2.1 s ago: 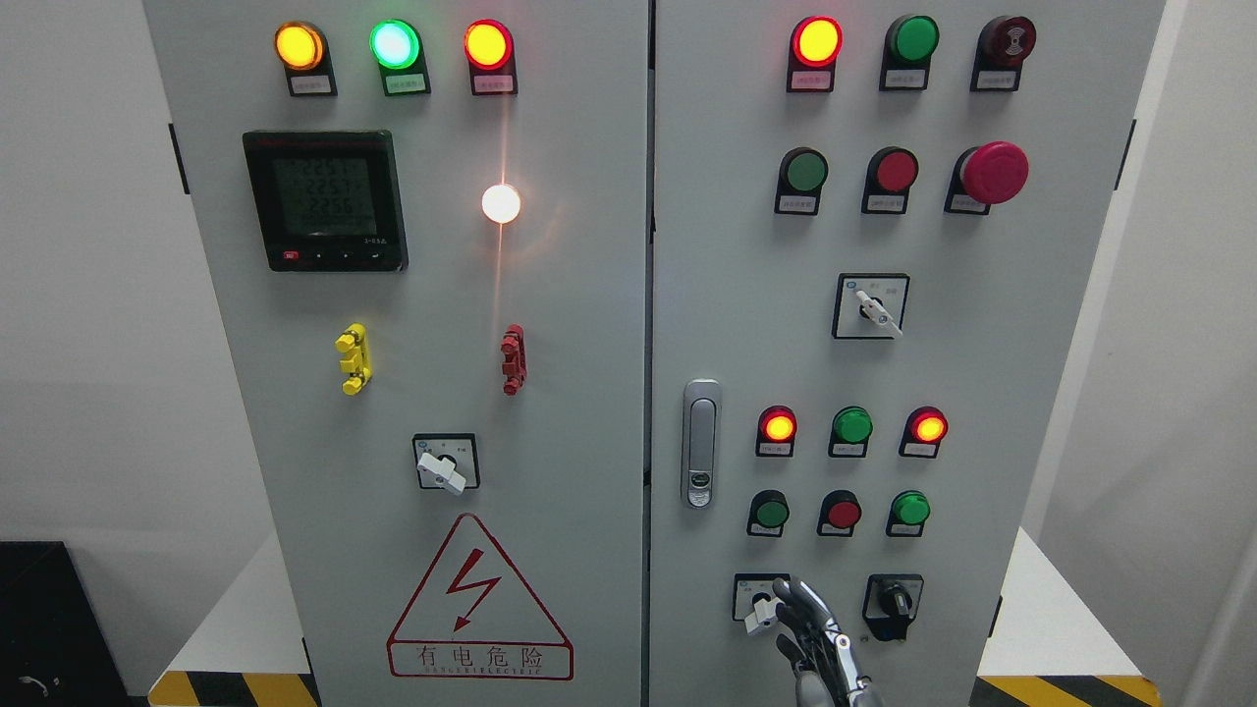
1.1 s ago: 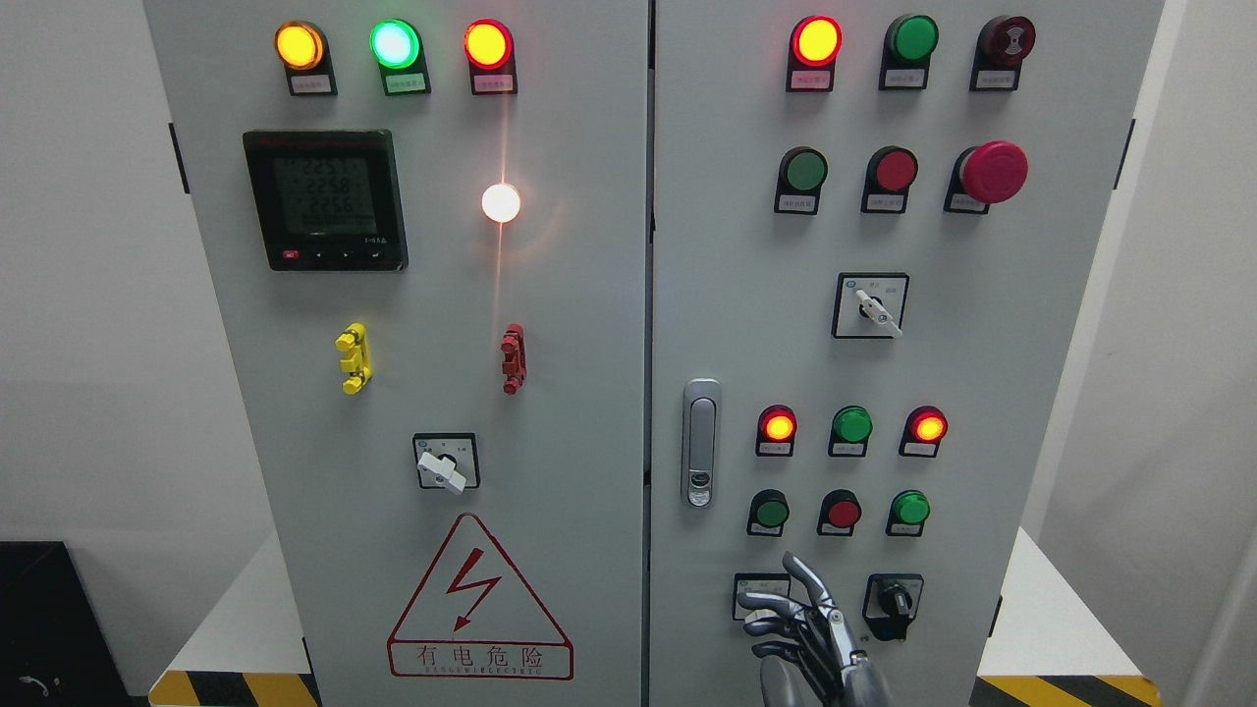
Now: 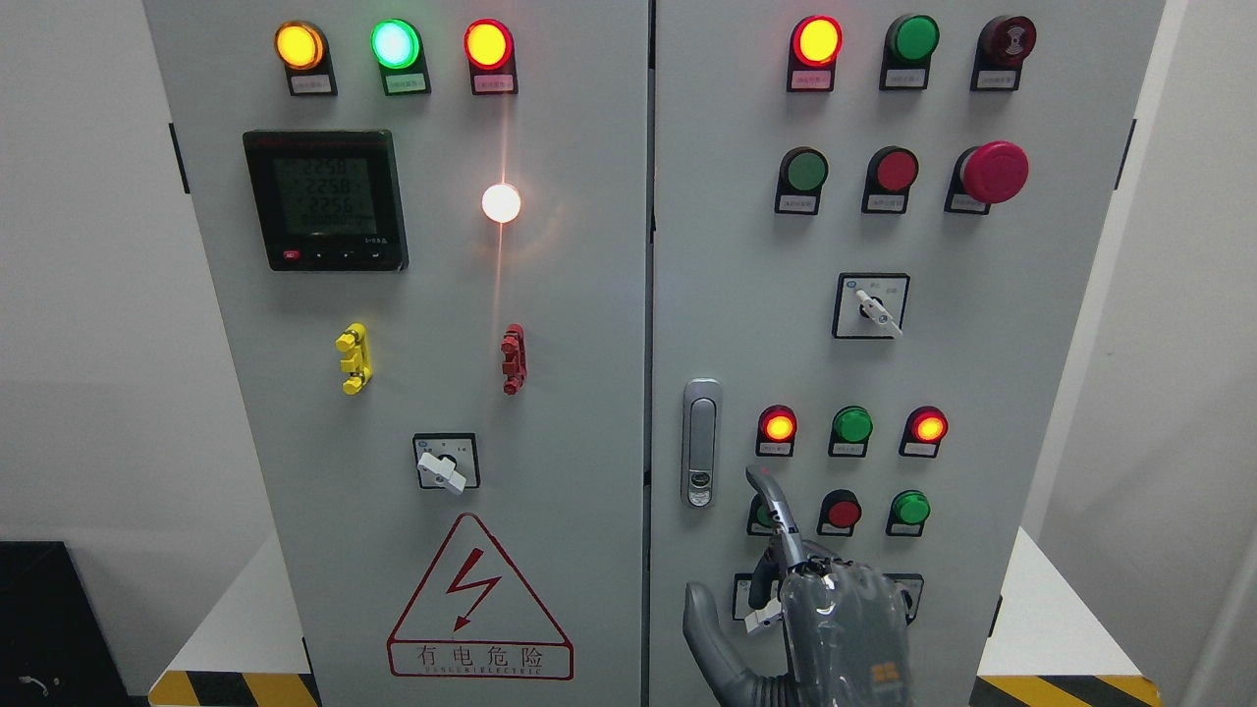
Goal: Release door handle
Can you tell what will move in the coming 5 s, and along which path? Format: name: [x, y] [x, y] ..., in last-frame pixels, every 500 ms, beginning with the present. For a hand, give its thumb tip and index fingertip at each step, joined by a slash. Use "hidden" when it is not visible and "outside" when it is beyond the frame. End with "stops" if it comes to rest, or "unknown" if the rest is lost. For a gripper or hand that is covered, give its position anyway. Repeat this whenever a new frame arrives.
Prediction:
grey robot hand: [697, 585]/[752, 469] [684, 586]/[733, 475] [671, 587]/[713, 480] [658, 587]/[693, 485] stops

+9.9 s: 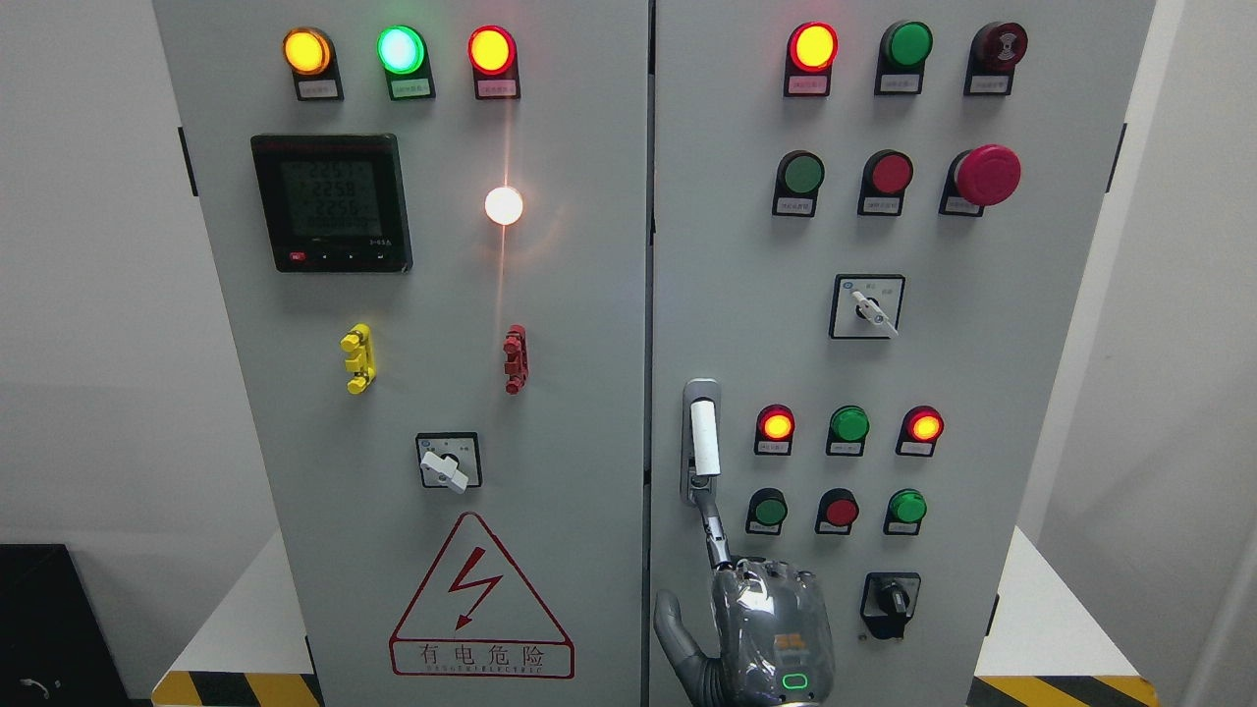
grey robot hand: [664, 593]/[699, 489] [663, 591]/[698, 489] [662, 589]/[697, 489] [662, 588]/[697, 489] [663, 581]/[695, 489] [663, 576]/[695, 487] [665, 596]/[695, 526] [669, 618]/[702, 559] [665, 626]/[709, 583] [669, 616]/[721, 596] [669, 595]/[731, 600]

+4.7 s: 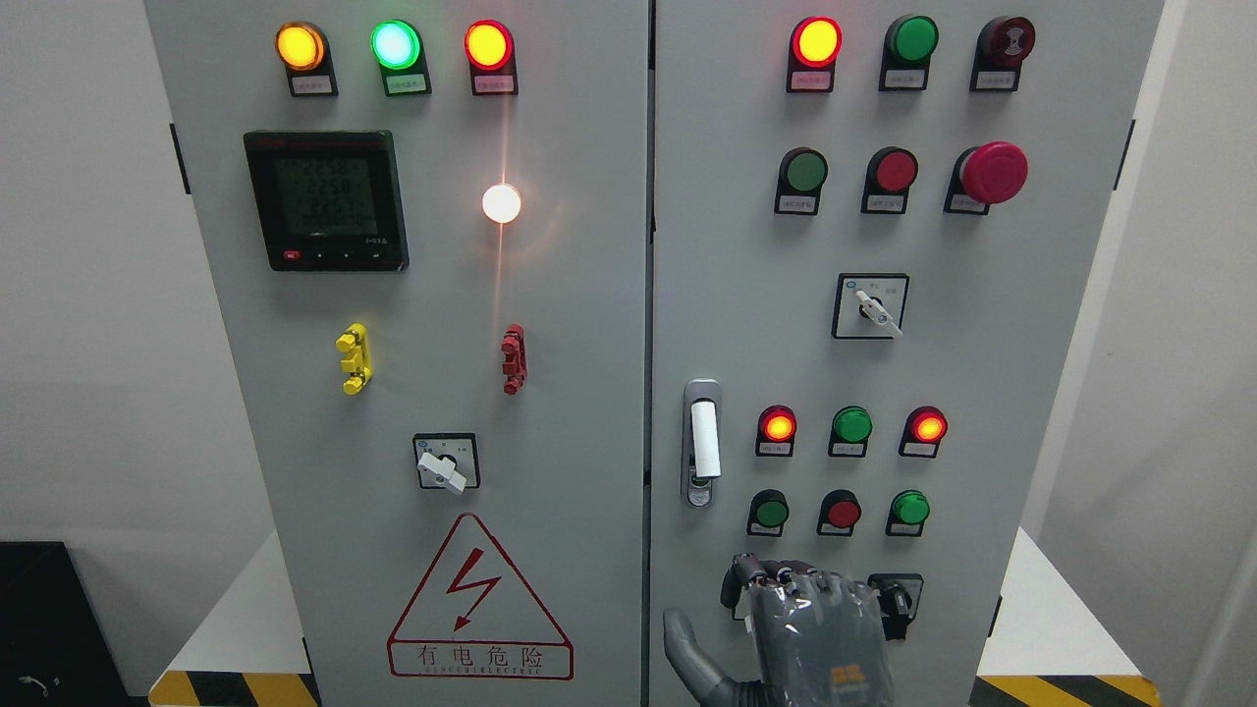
grey robot hand: [672, 611]/[727, 601] [668, 583]/[735, 599] [668, 564]/[736, 591] [669, 533]/[736, 565] [672, 506]/[738, 540] [672, 488]/[738, 521] [674, 481]/[738, 515] [678, 471]/[740, 507] stops

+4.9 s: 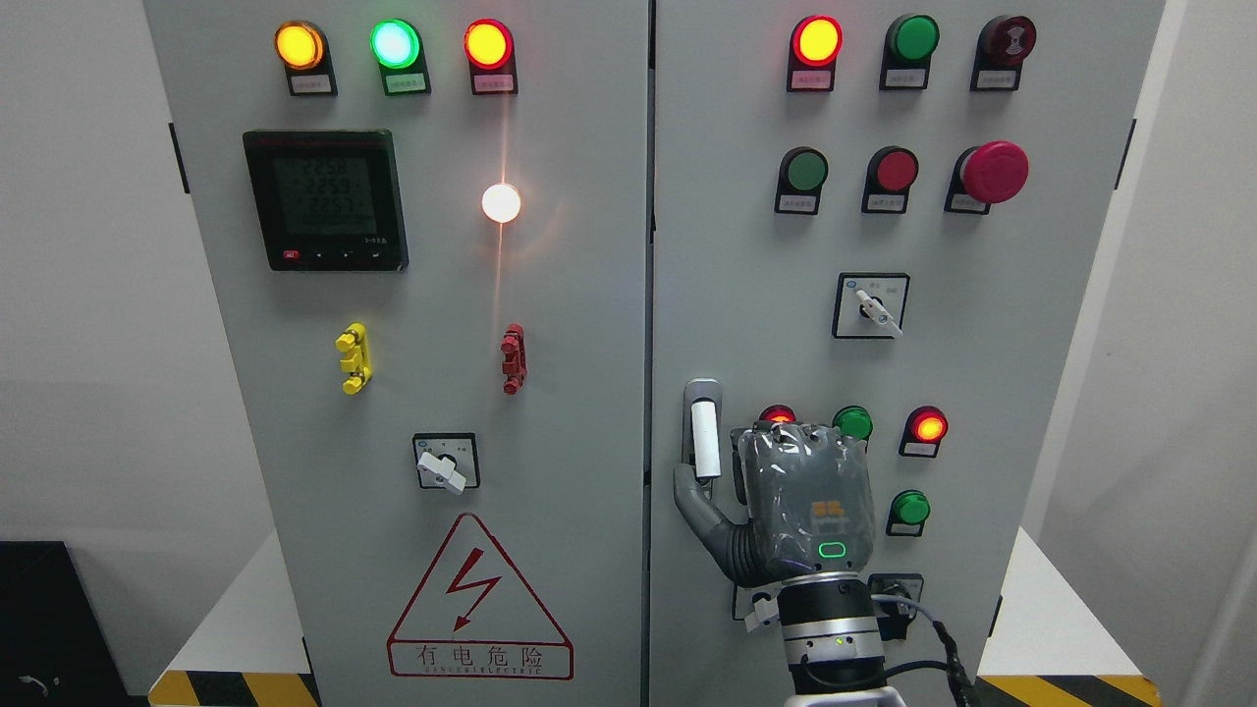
grey robot hand: [683, 465]/[744, 503] [686, 465]/[746, 503] [688, 464]/[747, 503] [689, 464]/[748, 503] [692, 462]/[751, 503] [694, 461]/[753, 502] [698, 461]/[756, 501] [701, 460]/[758, 500] [705, 460]/[761, 499] stops

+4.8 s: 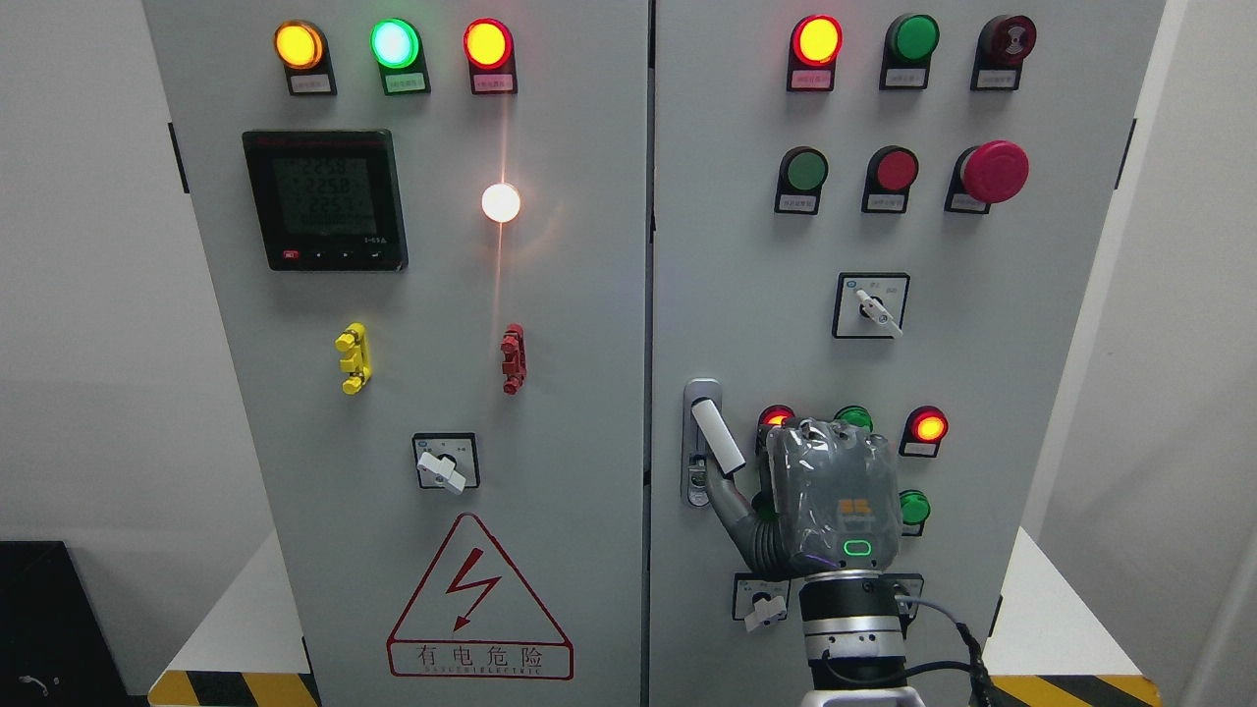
grey robot hand: [711, 462]/[766, 497] [715, 459]/[770, 494] [719, 457]/[773, 492] [724, 453]/[777, 490] [729, 451]/[782, 488] [731, 450]/[785, 487] [732, 448]/[786, 487] [734, 446]/[787, 485] [736, 443]/[789, 483] stops

